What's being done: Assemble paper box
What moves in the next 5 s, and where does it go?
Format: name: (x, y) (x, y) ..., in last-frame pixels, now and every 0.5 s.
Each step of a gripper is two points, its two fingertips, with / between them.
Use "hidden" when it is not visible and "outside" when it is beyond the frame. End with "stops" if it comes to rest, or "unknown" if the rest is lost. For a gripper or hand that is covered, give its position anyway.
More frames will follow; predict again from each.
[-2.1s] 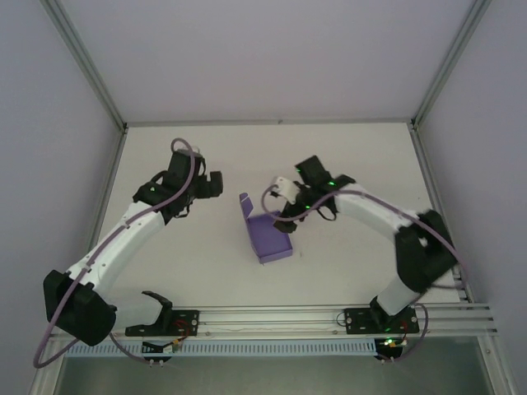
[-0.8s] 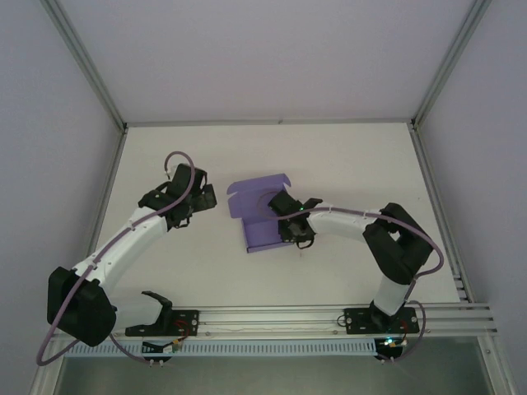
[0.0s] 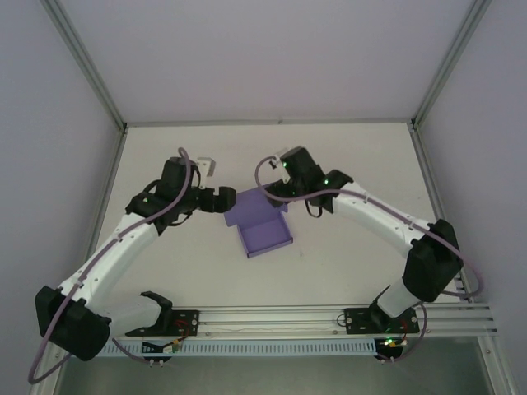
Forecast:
purple paper box: (260, 221) (260, 217) (260, 213) (263, 207) (270, 199) (275, 195) (272, 203) (268, 212) (269, 209) stops
robot's left gripper: (206, 185)/(233, 192) (229, 201)/(240, 207) (235, 198)/(235, 198) (252, 178)/(253, 178) (264, 171)/(264, 171) (261, 185)/(265, 185) (244, 187)/(272, 187) (223, 182)/(251, 176) (241, 206)/(256, 201) (246, 205)/(255, 202) (250, 201)/(254, 200)
robot's right gripper: (273, 187)/(296, 174) (278, 194)/(285, 186) (284, 191)/(285, 189) (297, 179)/(297, 179) (301, 175)/(301, 175) (300, 188)/(301, 188) (297, 193)/(297, 193) (292, 199)/(292, 199) (291, 216)/(297, 215) (280, 218)/(307, 212) (288, 193)/(314, 194)

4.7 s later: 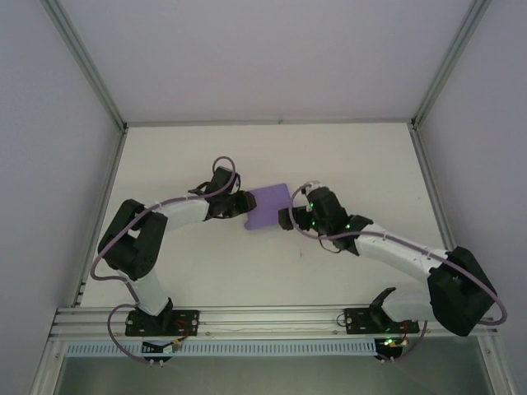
purple paper box: (269, 207) (271, 207) (271, 207) (271, 207) (271, 200) (291, 184) (309, 182) (310, 188) (311, 189) (297, 192) (280, 219)
robot's left gripper: (247, 203)/(255, 200) (250, 202)/(254, 200) (250, 202)/(252, 201) (251, 202)/(252, 201) (244, 200)/(254, 196) (236, 156)/(260, 173) (276, 175)/(288, 210) (288, 173)/(294, 203) (291, 182)/(293, 196) (278, 186)/(280, 199) (263, 211)/(263, 224)
robot's right gripper: (284, 210)/(311, 206) (289, 191)/(313, 195) (282, 197)/(302, 206) (277, 198)/(289, 206) (280, 193)/(286, 198) (301, 173)/(308, 177) (328, 174)/(332, 184) (322, 183)/(326, 194) (321, 182)/(326, 195) (328, 170)/(344, 191) (346, 169)/(373, 178)

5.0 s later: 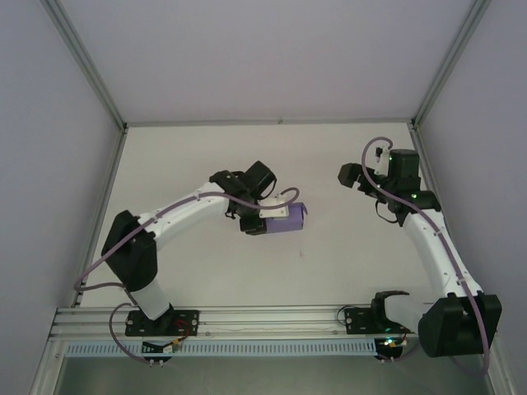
robot's left gripper: (263, 211)/(263, 225) (265, 212)/(266, 225) (265, 212)/(266, 225) (266, 213)/(267, 225) (266, 213)/(267, 225) (266, 211)/(268, 225) (268, 197)/(274, 221) (233, 192)/(254, 209) (243, 209)/(254, 214) (250, 210)/(251, 210) (252, 210)/(252, 210)
robot's right gripper: (346, 169)/(372, 178) (321, 187)/(343, 187) (304, 203)/(316, 199) (305, 199)/(305, 199) (304, 200)/(304, 200) (302, 202)/(302, 202) stops

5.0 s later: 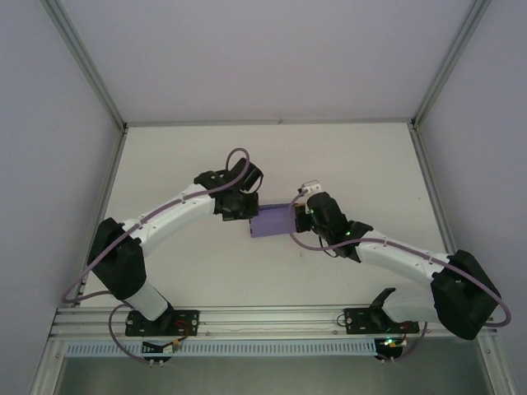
robot's left gripper: (252, 210)/(252, 210) (254, 216)/(254, 216) (256, 212)/(256, 212) (257, 212)/(257, 212) (256, 213)/(260, 213) (242, 218)/(268, 227) (240, 211)/(266, 213) (256, 218)/(265, 217) (262, 217)/(262, 217) (252, 209)/(266, 210) (230, 183)/(259, 186)
robot's right gripper: (300, 204)/(300, 204) (301, 206)/(301, 206) (300, 213)/(308, 211) (294, 194)/(320, 192) (300, 201)/(311, 202) (301, 201)/(307, 202) (301, 202)/(307, 203) (301, 203)/(307, 204) (305, 205)/(308, 205) (303, 204)/(313, 204) (287, 193)/(313, 182)

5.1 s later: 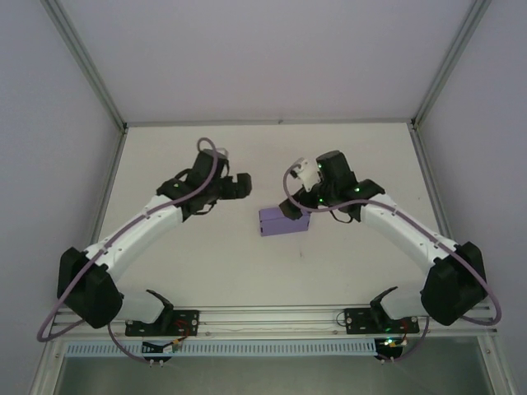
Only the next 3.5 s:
purple paper box: (283, 221) (283, 221) (284, 216) (282, 208) hidden (282, 210) stops
robot's left gripper: (216, 178)/(246, 179) (186, 200)/(216, 196) (183, 202)/(213, 198) (179, 201)/(210, 197) (180, 202)/(210, 197) (169, 189)/(198, 182) (154, 192)/(183, 185) (163, 202)/(190, 198)
robot's right gripper: (283, 201)/(305, 183) (284, 224)/(283, 195) (288, 219)/(286, 201) (286, 201)/(286, 187) (288, 223)/(289, 196) (300, 194)/(321, 171) (344, 188)/(371, 189) (346, 193)/(373, 195)

